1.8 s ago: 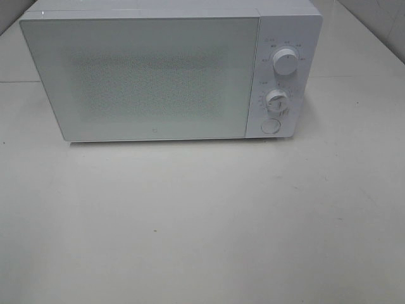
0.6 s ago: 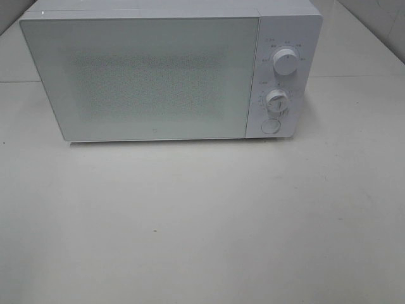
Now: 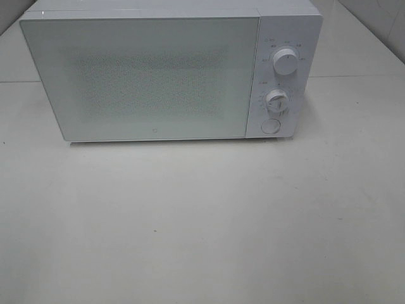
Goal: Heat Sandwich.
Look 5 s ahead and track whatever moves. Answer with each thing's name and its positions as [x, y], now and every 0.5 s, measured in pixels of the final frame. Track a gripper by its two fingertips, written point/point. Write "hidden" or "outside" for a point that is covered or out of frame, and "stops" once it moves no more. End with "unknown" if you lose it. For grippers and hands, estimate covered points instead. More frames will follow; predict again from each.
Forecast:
black robot gripper: outside outside outside [340, 70]/[341, 77] [328, 105]/[331, 106] [307, 136]/[311, 135] [285, 151]/[290, 151] [278, 154]/[283, 155] [281, 148]/[285, 150] [290, 147]/[292, 151] [297, 154]/[297, 159]

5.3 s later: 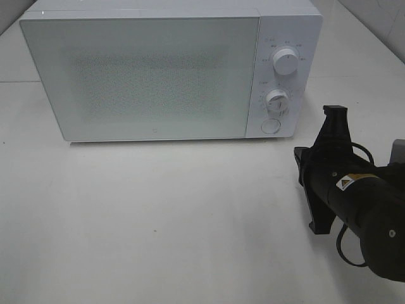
white microwave door: [147, 80] [147, 80] [147, 80] [147, 80] [147, 80] [147, 80] [147, 80] [125, 120] [88, 148] [81, 153] [81, 153]
black robot gripper: [297, 152]/[297, 157] [282, 137]/[283, 141] [273, 134]/[274, 138] [270, 129]/[271, 133] [269, 126]/[270, 130] stops

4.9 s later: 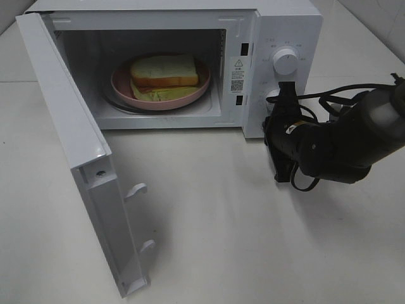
black robot gripper: [266, 123]/[266, 127] [269, 131]/[270, 135] [267, 142]/[269, 145] [265, 154]/[269, 156] [278, 171]/[283, 174] [294, 173]/[300, 178] [305, 176]/[308, 180] [310, 190]/[313, 194] [289, 166]/[296, 168] [249, 136]/[263, 131] [221, 128]/[236, 118]

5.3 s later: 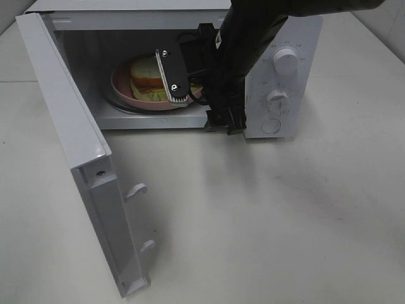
pink plate with sandwich: [161, 82] [161, 82] [161, 82] [161, 82] [165, 81] [167, 83] [166, 83] [160, 86] [154, 96] [154, 104] [165, 113]
black robot gripper: [206, 127]/[221, 114] [187, 123]/[201, 105] [176, 117]/[186, 97] [172, 113]/[180, 95] [177, 107]/[178, 101] [179, 107]/[181, 101] [181, 107]/[183, 101] [183, 110]/[185, 103] [185, 117]/[188, 110] [190, 124]/[194, 117] [205, 133]/[209, 126]

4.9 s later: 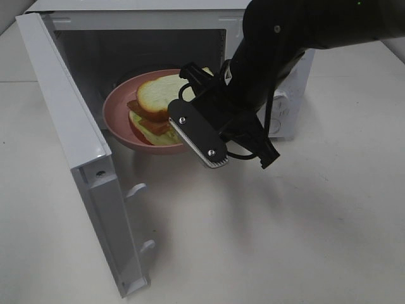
pink plate with sandwich: [161, 111] [185, 123] [217, 139] [259, 156] [305, 172] [349, 174] [389, 160] [404, 153] [403, 149] [400, 141] hidden
black robot gripper: [200, 130]/[204, 123] [231, 145]/[234, 138] [268, 165]/[272, 157] [310, 199]/[311, 191] [356, 231]/[353, 224] outside outside outside outside [401, 175]/[401, 166] [401, 175]/[402, 166]

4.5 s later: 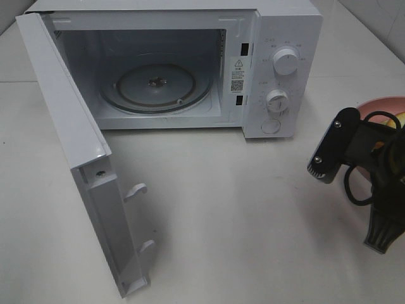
pink plate with sandwich: [400, 141] hidden hidden hidden hidden [404, 184] stops
black robot gripper: [401, 175]/[401, 166] [401, 175]/[402, 166] [402, 176]/[403, 167] [404, 179]/[404, 170] [399, 189]/[401, 181] [392, 197]/[396, 189] [388, 206]/[396, 189] [384, 215]/[399, 184] [377, 204]/[396, 174] outside outside

